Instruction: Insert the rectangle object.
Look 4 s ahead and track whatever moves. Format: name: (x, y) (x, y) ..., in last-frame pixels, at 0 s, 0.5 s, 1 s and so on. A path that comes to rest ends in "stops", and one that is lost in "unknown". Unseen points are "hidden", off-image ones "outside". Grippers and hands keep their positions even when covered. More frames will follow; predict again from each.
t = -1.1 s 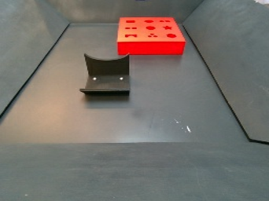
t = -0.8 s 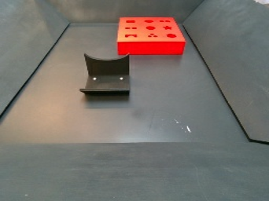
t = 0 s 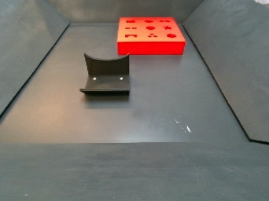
blue rectangular peg: hidden (132, 0) (131, 2) (128, 5) (129, 9) (131, 10) stops

